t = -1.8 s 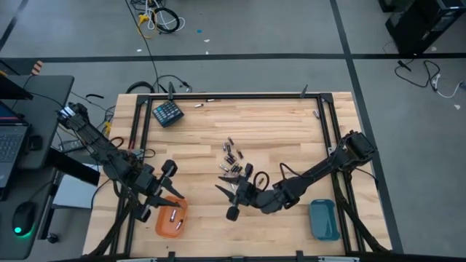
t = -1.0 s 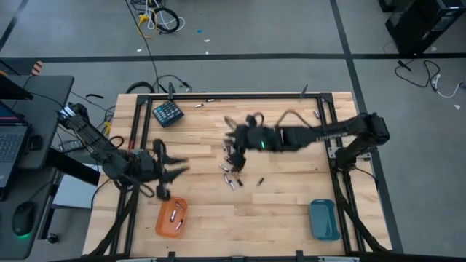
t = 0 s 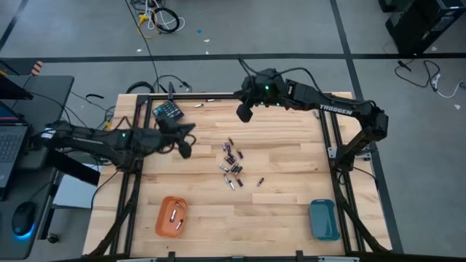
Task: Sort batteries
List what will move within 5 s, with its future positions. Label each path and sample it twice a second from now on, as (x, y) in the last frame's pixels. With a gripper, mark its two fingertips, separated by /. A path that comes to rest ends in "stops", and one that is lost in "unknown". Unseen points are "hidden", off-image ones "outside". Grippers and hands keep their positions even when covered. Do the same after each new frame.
robot's left gripper: (195, 123)/(195, 123) (187, 104)/(187, 104) (192, 112)/(192, 112) (185, 106)/(185, 106) (178, 103)/(178, 103) (180, 104)/(180, 104) (185, 105)/(185, 105) (192, 112)/(192, 112) (198, 102)/(198, 102) stops
robot's right gripper: (234, 95)/(234, 94) (218, 86)/(218, 86) (200, 88)/(200, 88) (200, 100)/(200, 100) (198, 99)/(198, 99) (210, 98)/(210, 98) (211, 101)/(211, 101) (210, 105)/(211, 105) (231, 100)/(231, 99) (243, 105)/(243, 105) (242, 108)/(242, 107)

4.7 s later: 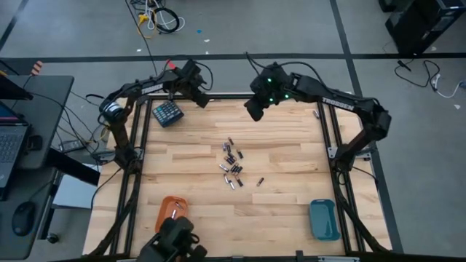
orange tray: (171, 217) (171, 217) (171, 217) (171, 217) (171, 217) (171, 218) (173, 220) (173, 221) (177, 226) (176, 226) (171, 225)
robot's left gripper: (199, 98)/(199, 98) (200, 102)/(200, 102) (208, 94)/(208, 94) (207, 99)/(207, 99) (205, 100)/(205, 100) (206, 99)/(206, 99) (212, 97)/(212, 97) (210, 99)/(210, 99) (226, 92)/(226, 92) (226, 104)/(226, 104) (211, 111)/(211, 111)
robot's right gripper: (244, 106)/(245, 106) (241, 109)/(241, 108) (239, 110)/(239, 109) (239, 111)/(239, 111) stops

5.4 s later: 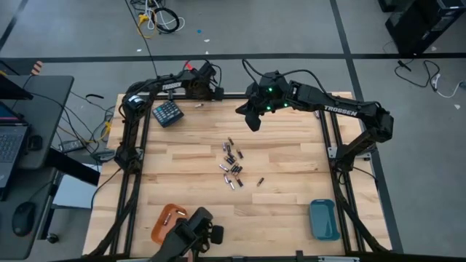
silver battery: (199, 106) (199, 106) (199, 106) (199, 106) (199, 106) (199, 106) (199, 106) (199, 106) (199, 106) (199, 110) (195, 118)
silver battery: (212, 100) hidden (208, 114) stops
robot's left gripper: (210, 98)/(210, 98) (213, 107)/(213, 107) (214, 113)/(214, 113) (215, 102)/(215, 102) (197, 95)/(197, 95) (205, 97)/(205, 97) (202, 98)/(202, 98) (202, 103)/(202, 103) (199, 103)/(199, 103) (204, 111)/(204, 111) (205, 119)/(205, 119)

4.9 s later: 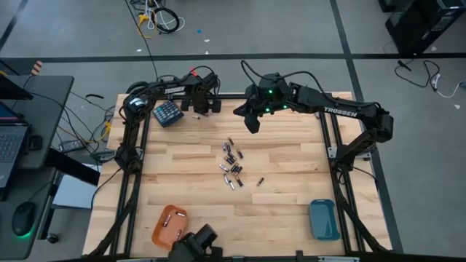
silver battery: (196, 117) (193, 123) (189, 129) stops
silver battery: (209, 114) (210, 112) (210, 111) (210, 111) hidden hidden hidden hidden hidden (268, 106) (279, 105)
robot's left gripper: (205, 116)/(205, 116) (210, 112)/(210, 112) (210, 105)/(210, 105) (208, 109)/(208, 109) (220, 123)/(220, 123) (219, 124)/(219, 124) (234, 107)/(234, 107) (208, 69)/(208, 69) (176, 67)/(176, 67) (165, 70)/(165, 70) (166, 71)/(166, 71)
robot's right gripper: (234, 114)/(234, 113) (233, 113)/(233, 112) (233, 113)/(233, 112) (233, 113)/(233, 112) (233, 113)/(233, 112) (234, 112)/(234, 112) (261, 100)/(261, 100) (251, 87)/(251, 87) (259, 96)/(259, 96) (266, 103)/(269, 102) (271, 103)/(277, 102)

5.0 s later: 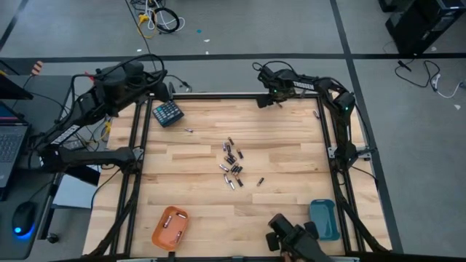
silver battery: (279, 105) (282, 104) (294, 112) (309, 120) (319, 126) (319, 126) (319, 126) hidden hidden hidden hidden
robot's right gripper: (271, 103)/(277, 102) (275, 107)/(280, 106) (284, 103)/(290, 101) (301, 115)/(306, 112) (310, 127)/(316, 125) (314, 129)/(315, 129) (319, 123)/(319, 123) (322, 127)/(322, 127) (319, 127)/(319, 127) (317, 123)/(317, 123) (313, 117)/(314, 117)

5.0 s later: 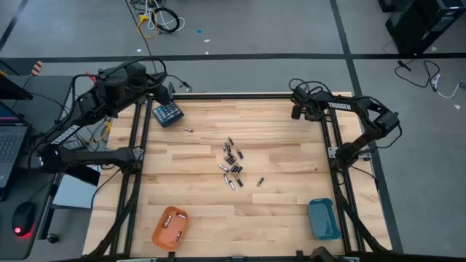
robot's left gripper: (166, 73)/(166, 73) (166, 71)/(166, 71) (164, 62)/(164, 62) stops

